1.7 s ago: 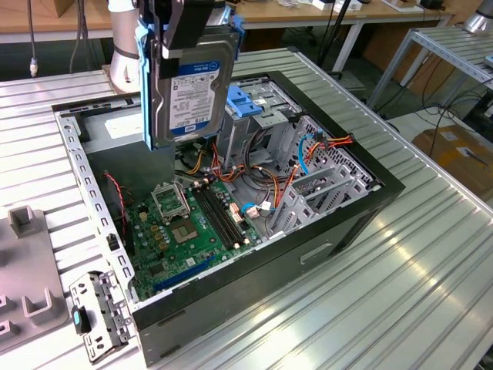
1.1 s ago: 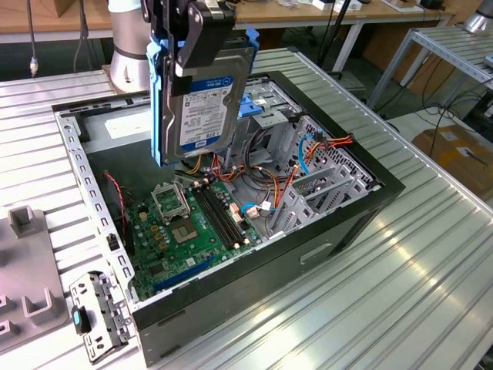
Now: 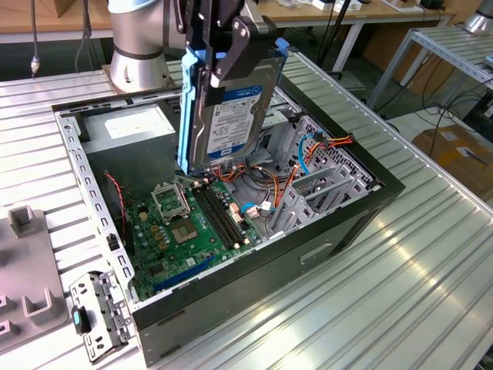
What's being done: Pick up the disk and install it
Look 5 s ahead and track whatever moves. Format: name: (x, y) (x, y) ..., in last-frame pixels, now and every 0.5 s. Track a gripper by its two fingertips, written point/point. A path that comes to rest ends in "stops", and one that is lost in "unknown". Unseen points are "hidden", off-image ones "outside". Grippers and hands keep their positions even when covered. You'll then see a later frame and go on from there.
hard disk in blue caddy: (230, 110) (242, 109) (251, 108) (257, 108) (257, 108) (258, 108) (261, 110) (265, 115) (272, 115) (279, 115) (286, 115)
gripper: (198, 87)/(211, 103) (216, 85)/(228, 101) (230, 84)/(244, 98) (231, 84)/(245, 98) (231, 84)/(245, 98) (232, 84)/(245, 98) (235, 88)/(249, 103) (239, 92)/(253, 107) (245, 91)/(259, 106) (257, 90)/(270, 104) (264, 91)/(278, 105)

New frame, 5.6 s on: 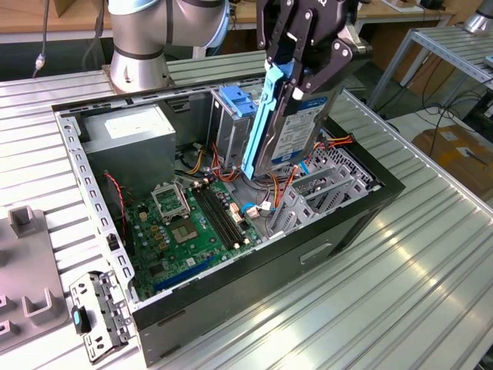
hard disk in blue caddy: (293, 122) (302, 126) (310, 130) (316, 133) (316, 133) (317, 134) (318, 135) (320, 136) (326, 135) (331, 134) (336, 133)
gripper: (273, 97)/(287, 111) (282, 101)/(297, 117) (292, 106)/(307, 121) (300, 109)/(315, 124) (301, 109)/(316, 124) (301, 109)/(316, 124) (301, 110)/(317, 125) (304, 112)/(320, 128) (310, 111)/(326, 126) (317, 110)/(333, 125) (325, 110)/(341, 125)

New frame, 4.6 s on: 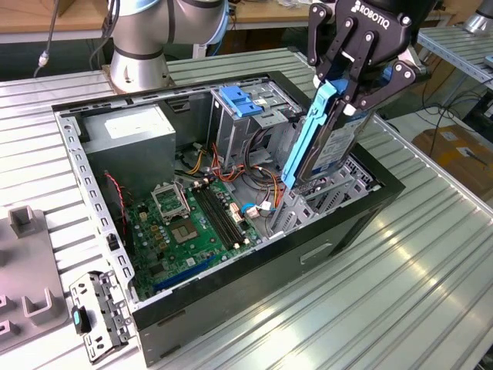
hard disk in blue caddy: (332, 133) (337, 133) (339, 133) (339, 133) (340, 135) (341, 136) (339, 139) (337, 141) (336, 144) (336, 146) (335, 148)
gripper: (319, 110)/(335, 125) (326, 110)/(342, 125) (328, 110)/(344, 125) (328, 111)/(344, 125) (329, 111)/(344, 126) (330, 113)/(345, 127) (330, 116)/(344, 130) (327, 118)/(341, 132) (326, 121)/(340, 135) (328, 124)/(342, 137) (327, 126)/(341, 139)

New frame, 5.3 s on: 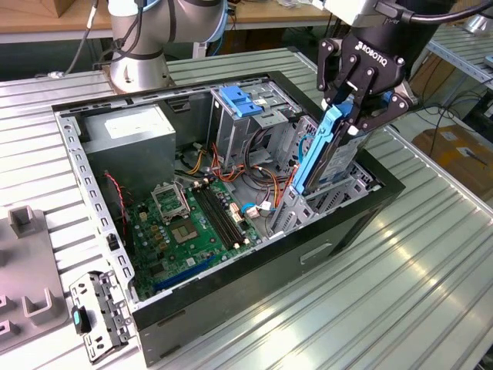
hard disk in blue caddy: (335, 150) (332, 154) (329, 159) (329, 160) (329, 161) (328, 162) (327, 165) (325, 168) (323, 172) (321, 175) (318, 181)
gripper: (326, 127)/(340, 141) (323, 133)/(337, 146) (321, 139)/(335, 152) (320, 141)/(333, 154) (320, 141)/(333, 154) (320, 142)/(333, 155) (318, 145)/(331, 158) (316, 150)/(328, 163) (314, 154)/(326, 167) (312, 158)/(324, 172) (310, 163)/(321, 176)

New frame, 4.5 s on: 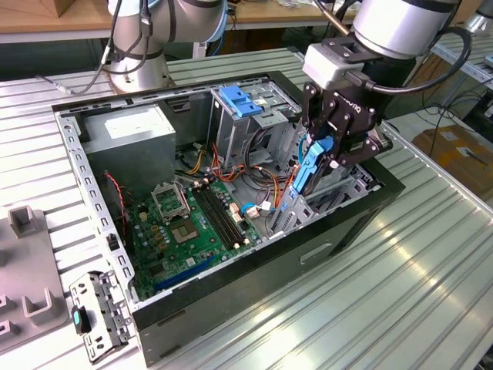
hard disk in blue caddy: (321, 175) (318, 181) (315, 187) (311, 193) (308, 199) stops
gripper: (312, 158)/(324, 172) (310, 163)/(321, 176) (308, 167)/(320, 180) (308, 167)/(319, 180) (306, 165)/(321, 182) (308, 170)/(318, 181) (310, 177)/(312, 179) (311, 178)/(311, 179) (311, 179)/(311, 179) (311, 179)/(311, 179) (315, 177)/(315, 177)

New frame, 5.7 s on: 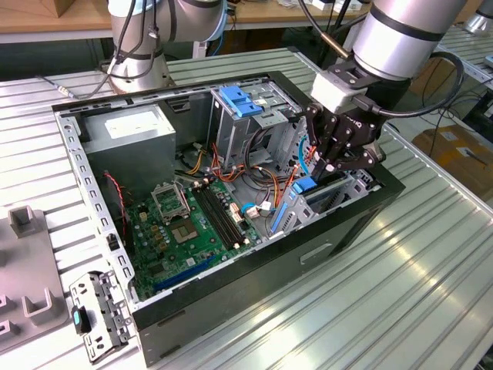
gripper: (320, 174)/(320, 174) (321, 173)/(322, 173) (331, 168)/(331, 168) (337, 165)/(338, 165) (338, 164)/(339, 164) (340, 163)/(341, 163) (344, 161)/(345, 161) (346, 160)/(346, 160) (349, 155)/(349, 155) (350, 153)/(351, 153) (354, 150)/(354, 150)

